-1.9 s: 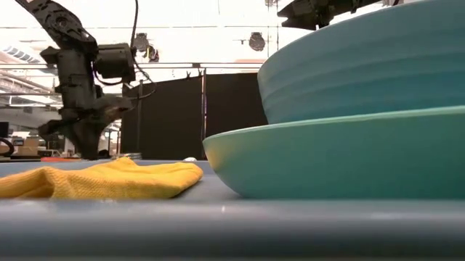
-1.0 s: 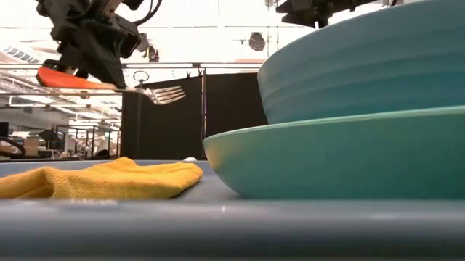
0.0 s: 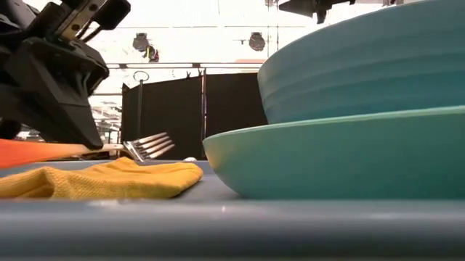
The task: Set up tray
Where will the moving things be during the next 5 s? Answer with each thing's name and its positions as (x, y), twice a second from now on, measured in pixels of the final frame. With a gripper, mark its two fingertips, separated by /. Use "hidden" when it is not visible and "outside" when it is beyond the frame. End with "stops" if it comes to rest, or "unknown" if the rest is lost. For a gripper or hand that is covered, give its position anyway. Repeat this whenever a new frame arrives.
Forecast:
fork with orange handle: (76, 149) (62, 157) (65, 173) (59, 173) (53, 173) stops
yellow cloth napkin: (100, 181) (100, 181) (102, 182) (97, 182) (91, 181) stops
robot's left gripper: (97, 144)/(97, 144) (63, 153)/(63, 153) (47, 195)/(53, 190) (6, 179)/(32, 155) (48, 171)/(68, 154) (96, 130)/(109, 120) (147, 128)/(156, 124) (166, 141)/(175, 135) (175, 156)/(183, 153) (176, 160)/(185, 158) (174, 170)/(183, 169)

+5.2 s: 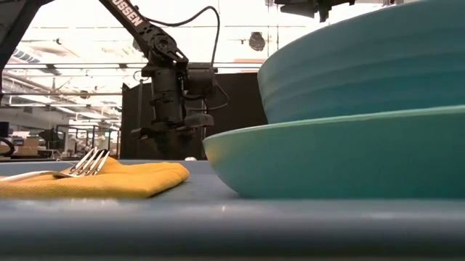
spoon with orange handle: (171, 162) (175, 163) (175, 146) (172, 108) (189, 135) (224, 186) (235, 188) stops
robot's left gripper: (174, 172)/(184, 170) (182, 171)/(183, 171) (177, 153)/(177, 153) (173, 109)/(173, 109) (163, 94)/(163, 94) (149, 107)/(149, 107) (204, 118)/(205, 117) (226, 128)/(234, 119) (247, 132)/(250, 123) (264, 137)/(263, 126) (268, 154)/(263, 143)

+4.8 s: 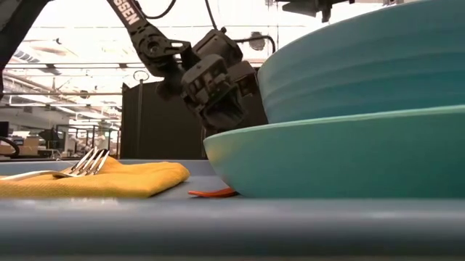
spoon with orange handle: (235, 188) (235, 188) (234, 188) (233, 187) (232, 187) (227, 176) (229, 183) stops
robot's left gripper: (267, 145)/(262, 134) (278, 148)/(273, 138) (277, 155)/(272, 146) (292, 153)/(287, 144) (290, 156)/(286, 148) (299, 159)/(299, 158) (297, 155)/(297, 155) (282, 119)/(282, 119) (246, 86)/(246, 86) (206, 76)/(206, 76) (190, 75)/(190, 74)
robot's right gripper: (276, 1)/(282, 10) (276, 1)/(282, 10) outside/(282, 8) outside/(282, 6) outside/(282, 5) outside/(282, 5) outside/(282, 6) (276, 9)/(282, 17) (284, 34)/(287, 45) (277, 65)/(279, 73) (278, 90)/(283, 103)

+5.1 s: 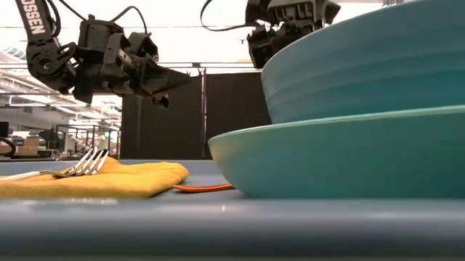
spoon with orange handle: (230, 185) (230, 185) (230, 185) (230, 185) (230, 185) (230, 185) (229, 185) (228, 183) (231, 174) (221, 177) (208, 161)
robot's left gripper: (189, 75)/(189, 75) (189, 79)/(189, 79) (187, 82)/(187, 82) stops
robot's right gripper: (285, 97)/(289, 112) (294, 105)/(296, 119) (293, 126)/(298, 139) (300, 134)/(305, 147) (303, 136)/(308, 151) (311, 148)/(315, 162) (318, 154)/(323, 169) (314, 165)/(314, 166) (302, 169)/(302, 169) (268, 153)/(268, 153) (242, 126)/(242, 126)

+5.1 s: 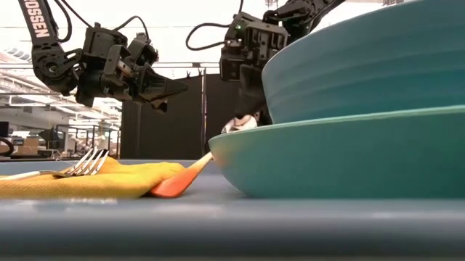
spoon with orange handle: (206, 157) (212, 140) (212, 156) (212, 173) (212, 183) (212, 183) (212, 183) (212, 183) (212, 183) (212, 183) (217, 190)
robot's left gripper: (186, 84)/(186, 84) (187, 85)/(187, 85) (189, 87)/(188, 86) (189, 87)/(189, 87) (184, 108)/(183, 107) (175, 124)/(169, 117) (183, 156)/(172, 142) (198, 156)/(187, 140) (204, 150)/(193, 133) (210, 146)/(199, 128) (207, 159)/(196, 141)
robot's right gripper: (238, 120)/(238, 120) (218, 86)/(218, 86) (205, 78)/(205, 78) (163, 68)/(163, 68) (164, 66)/(164, 66) (215, 42)/(216, 45) (237, 52)/(238, 55) (248, 44)/(250, 46) (263, 37)/(265, 41) (324, 36)/(324, 43) (335, 49)/(335, 55)

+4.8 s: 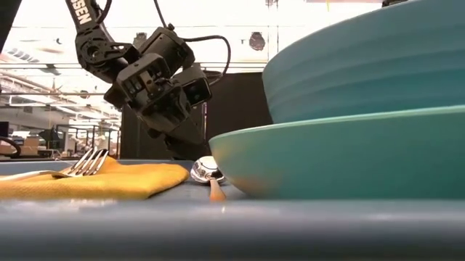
fork with orange handle: (52, 173) (42, 173) stops
spoon with orange handle: (212, 183) (224, 201) (222, 202) (222, 202) (222, 202) (224, 203) (229, 205) stops
yellow cloth napkin: (90, 181) (78, 196) stops
green plate: (347, 156) (352, 167) stops
robot's left gripper: (208, 158)/(198, 140) (192, 166)/(182, 144) (186, 138)/(176, 121) (188, 152)/(177, 134) (202, 146)/(192, 128) (198, 161)/(187, 143) (212, 164)/(200, 143) (219, 160)/(208, 140) (225, 159)/(213, 140) (217, 149)/(215, 148) (211, 154)/(207, 147)

